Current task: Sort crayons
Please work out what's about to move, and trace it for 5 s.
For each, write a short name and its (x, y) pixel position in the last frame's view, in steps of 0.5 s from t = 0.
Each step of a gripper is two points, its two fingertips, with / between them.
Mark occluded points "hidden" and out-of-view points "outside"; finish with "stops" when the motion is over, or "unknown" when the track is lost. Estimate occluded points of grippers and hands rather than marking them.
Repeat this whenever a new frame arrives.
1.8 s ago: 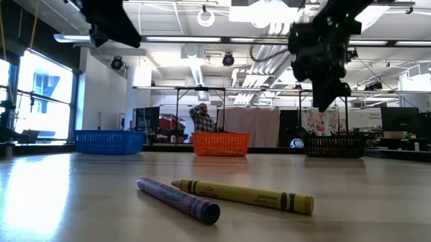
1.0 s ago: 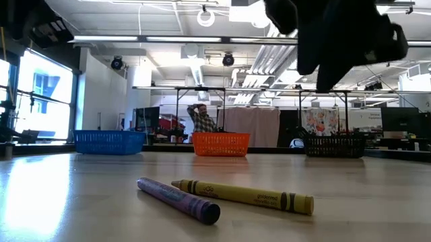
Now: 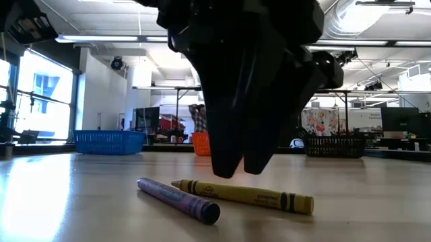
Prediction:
goldenrod crayon: (244, 196) (230, 158) (217, 120) (218, 112) (224, 112) hidden hidden hidden hidden hidden hidden
robot's left gripper: outside (12, 20)/outside (41, 18)/(33, 7) (74, 28)/(69, 21) (118, 38)/(119, 35) (128, 48)/(130, 45) (88, 59)/(88, 53) outside outside outside outside
robot's right gripper: (224, 167)/(247, 168) (244, 197)/(259, 194) (216, 143)/(217, 143) (199, 71)/(200, 71) (222, 105)/(222, 105) (221, 126)/(222, 126) (226, 98)/(229, 100) (223, 70)/(226, 73) (224, 47)/(229, 52) (232, 39)/(236, 45) (232, 41)/(235, 46)

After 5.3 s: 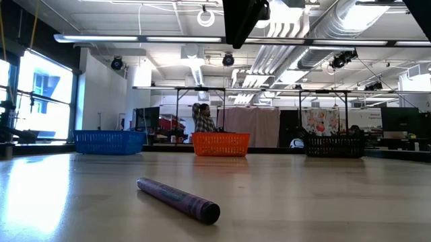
dark blue crayon: hidden hidden hidden hidden hidden (133, 67) (128, 90) (115, 115) hidden hidden hidden
robot's left gripper: outside outside outside outside outside (79, 55)/(79, 55) (142, 85)/(142, 86) (114, 116)/(114, 116) (116, 123)/(118, 124) (127, 119)/(132, 121) (166, 52)/(162, 45)
robot's right gripper: (231, 42)/(235, 46) (230, 44)/(234, 49) (230, 44)/(234, 48) (233, 40)/(237, 46) (242, 10)/(245, 18) outside outside (258, 2)/(260, 5) (258, 7)/(261, 10) (258, 5)/(261, 9) outside

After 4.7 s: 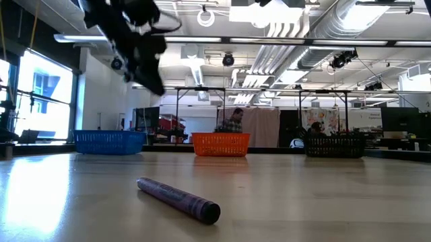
purple crayon: (178, 200) (178, 200) (178, 200) (182, 197) (197, 163) (219, 109) (222, 71) (152, 96) (97, 125) (92, 131) hidden
robot's left gripper: (159, 99)/(162, 98) (160, 40)/(150, 30) (203, 87)/(186, 81) (168, 180)/(139, 184) (149, 212)/(128, 217) (175, 140)/(174, 140) (226, 63)/(226, 63) (151, 96)/(151, 96) (94, 128)/(94, 128) (93, 135)/(92, 136) (110, 117)/(111, 117)
robot's right gripper: (257, 3)/(260, 7) outside outside outside outside outside outside outside outside (254, 3)/(257, 7) (260, 11)/(262, 13)

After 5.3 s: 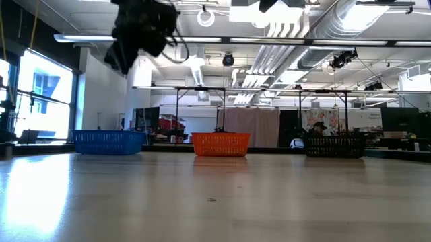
robot's left gripper: (124, 76)/(127, 71) (37, 17)/(33, 9) outside outside outside outside outside outside outside outside (95, 123)/(95, 123)
robot's right gripper: (261, 11)/(262, 13) (261, 11)/(260, 13) (258, 10)/(258, 12) (256, 9)/(255, 11) (252, 7)/(253, 9) stops

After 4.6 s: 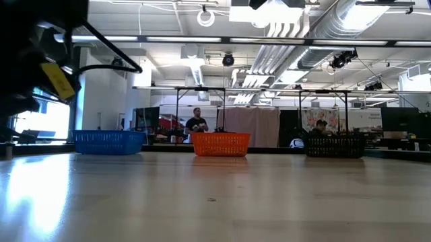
tan crayon: hidden (107, 111) (135, 112) (171, 113) (206, 114) hidden hidden hidden hidden hidden hidden
robot's left gripper: outside (108, 113)/(108, 113) (151, 94)/(151, 94) (202, 75)/(202, 75) (208, 104)/(208, 104) (209, 103)/(213, 100) (230, 37)/(228, 25) outside outside outside outside
robot's right gripper: (252, 7)/(253, 9) (251, 7)/(253, 9) (251, 7)/(253, 9) (251, 7)/(253, 10) (251, 8)/(253, 10) (251, 11)/(254, 13) (258, 14)/(259, 16) stops

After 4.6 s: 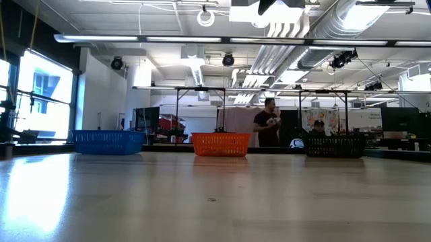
yellow crayon: hidden hidden hidden hidden hidden hidden hidden (168, 100) (220, 103) (219, 120) hidden
robot's left gripper: outside outside outside outside outside outside outside (139, 112)/(139, 112) (223, 99)/(223, 99) (221, 119)/(223, 118) (230, 69)/(231, 59)
robot's right gripper: (259, 14)/(259, 16) (259, 14)/(259, 15) (251, 7)/(250, 10) (252, 7)/(251, 10) (252, 8)/(251, 10) (252, 8)/(251, 11) (252, 8)/(251, 11) (260, 11)/(260, 15) (258, 11)/(260, 14) (256, 10)/(258, 14) (255, 9)/(257, 13)

